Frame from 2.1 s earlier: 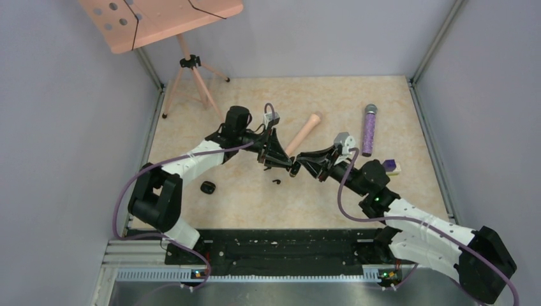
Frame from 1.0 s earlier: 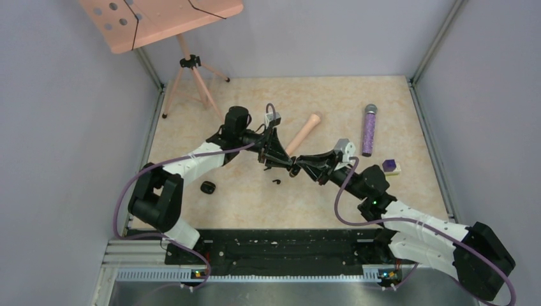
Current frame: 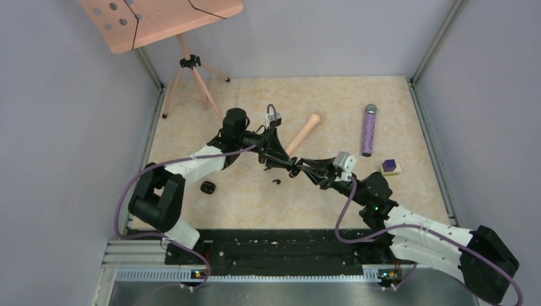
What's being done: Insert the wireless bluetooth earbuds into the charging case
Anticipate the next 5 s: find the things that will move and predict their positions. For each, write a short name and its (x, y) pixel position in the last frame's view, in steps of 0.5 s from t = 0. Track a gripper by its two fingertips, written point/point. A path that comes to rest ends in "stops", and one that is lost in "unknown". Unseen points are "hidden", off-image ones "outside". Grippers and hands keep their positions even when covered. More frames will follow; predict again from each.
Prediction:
open black charging case: (295, 169) (295, 168) (295, 167) (294, 167) (294, 167) (284, 173) (277, 175) (272, 176) stops
black earbud: (300, 164) (300, 164) (300, 163) (298, 181) (298, 210) (298, 219) hidden hidden hidden hidden hidden
robot's left gripper: (292, 165)/(292, 162) (292, 163)/(293, 159) (292, 162)/(293, 159) (291, 163)/(291, 160) (291, 164)/(291, 161) (280, 169)/(281, 165) (271, 177)/(274, 174) (266, 175)/(269, 173) stops
robot's right gripper: (298, 163)/(300, 160) (299, 164)/(301, 161) (299, 164)/(301, 161) (296, 163)/(300, 157) (296, 164)/(304, 154) (307, 168)/(317, 159) (307, 199)/(313, 193) (301, 222)/(308, 215) (297, 222)/(303, 213) (296, 219)/(302, 211) (301, 216)/(306, 210)

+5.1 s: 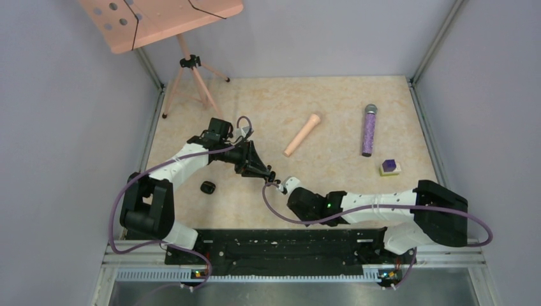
black earbud: hidden hidden hidden hidden hidden (299, 170) (290, 163) (284, 164) (280, 167) (279, 165) (278, 163)
robot's left gripper: (267, 175)/(269, 173) (267, 175)/(269, 173) (267, 176)/(269, 173) (267, 176)/(269, 173) (266, 177)/(268, 174) (268, 179)/(270, 176) (273, 170)/(274, 167) (273, 169)/(275, 166) stops
robot's right gripper: (301, 215)/(306, 210) (301, 221)/(306, 214) (299, 217)/(304, 211) (301, 217)/(304, 214) (304, 207)/(305, 206) (302, 165)/(303, 164) (289, 160)/(290, 159) (283, 165)/(284, 164) (281, 165)/(282, 164) (280, 162)/(281, 161) (280, 160)/(281, 159)

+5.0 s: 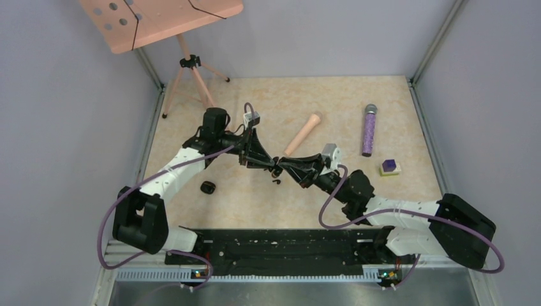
open black charging case: (276, 168) (277, 167) (278, 164) (278, 163) (278, 161) (277, 162) (278, 164) (280, 162) (281, 158) (271, 162) (260, 164)
black earbud: (278, 163) (279, 162) (281, 162) (281, 161) (281, 160) (280, 159) (280, 160) (283, 158) (289, 150) (283, 163) (276, 175)
robot's left gripper: (274, 166)/(275, 163) (275, 164)/(275, 161) (276, 161)/(276, 158) (276, 159)/(277, 155) (275, 158)/(276, 155) (275, 161)/(275, 158) (275, 161)/(276, 158) (278, 161)/(279, 157) (278, 156)/(279, 153) (275, 161)/(277, 158) (256, 161)/(258, 158)
robot's right gripper: (280, 160)/(281, 159) (283, 161)/(284, 160) (284, 161)/(285, 160) (285, 162)/(286, 160) (283, 160)/(284, 158) (278, 158)/(278, 157) (280, 158)/(281, 157) (285, 157)/(285, 156) (288, 148)/(291, 146) (299, 149)/(303, 147) (288, 170)/(293, 168)

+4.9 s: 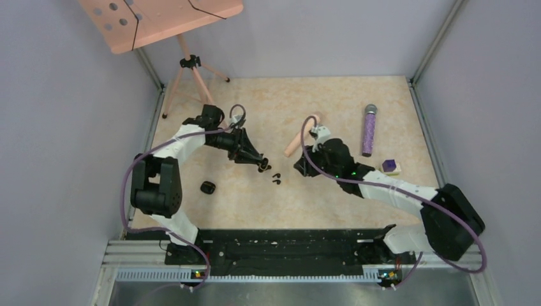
open black charging case: (263, 164) (251, 163) (252, 163) (252, 163) (248, 161) stops
black earbud: (276, 175) (276, 175) (276, 175) (276, 175) (281, 175) (286, 174) (287, 175) hidden (287, 175) stops
robot's left gripper: (259, 162)/(262, 158) (248, 162)/(250, 158) (248, 162)/(251, 158) (249, 162)/(251, 158) (248, 161)/(250, 158) (243, 159)/(245, 155) stops
robot's right gripper: (294, 165)/(300, 163) (278, 174)/(286, 172) (274, 173)/(278, 172) (277, 173)/(280, 172) (283, 171)/(289, 169) (268, 165)/(276, 163) (267, 167)/(274, 165) (280, 172)/(287, 170) (272, 167)/(281, 165) (269, 164)/(278, 162) (278, 168)/(284, 167)

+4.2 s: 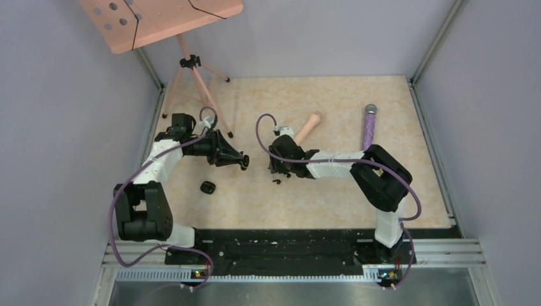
black earbud: (271, 167) hidden hidden hidden hidden hidden (307, 171) hidden (319, 168) (319, 168) hidden
robot's right gripper: (270, 167)/(279, 165) (270, 164)/(278, 163) (284, 171)/(290, 169) (288, 171)/(295, 169) (285, 174)/(293, 172) (288, 175)/(295, 173) (309, 169)/(317, 168) (306, 170)/(313, 168) (316, 163)/(323, 162) (315, 160)/(322, 159) (312, 168)/(319, 167)

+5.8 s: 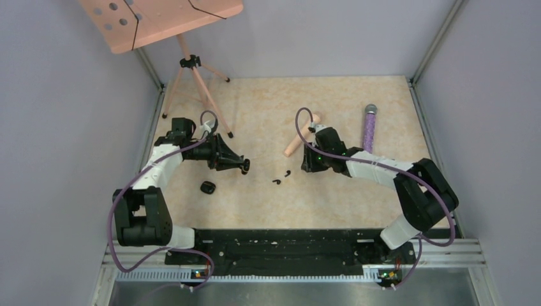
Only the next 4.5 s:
open black charging case: (245, 166) (248, 167) (252, 170) (256, 172) (268, 179) (282, 169) (288, 159) stops
black earbud: hidden (310, 168) hidden hidden hidden (310, 143) (306, 143) (299, 151) (292, 155) (291, 155)
robot's left gripper: (241, 164)/(243, 161) (242, 165)/(244, 161) (248, 168)/(250, 165) (248, 168)/(250, 165) (263, 178)/(265, 174) (278, 165)/(280, 162) (285, 156)/(286, 154) stops
robot's right gripper: (302, 167)/(309, 166) (307, 165)/(314, 162) (307, 170)/(312, 167) (308, 168)/(310, 167) (311, 163)/(312, 162) (311, 144)/(313, 143) (307, 143)/(308, 142) (300, 149)/(301, 148) (293, 155)/(294, 153) (292, 152)/(293, 150)

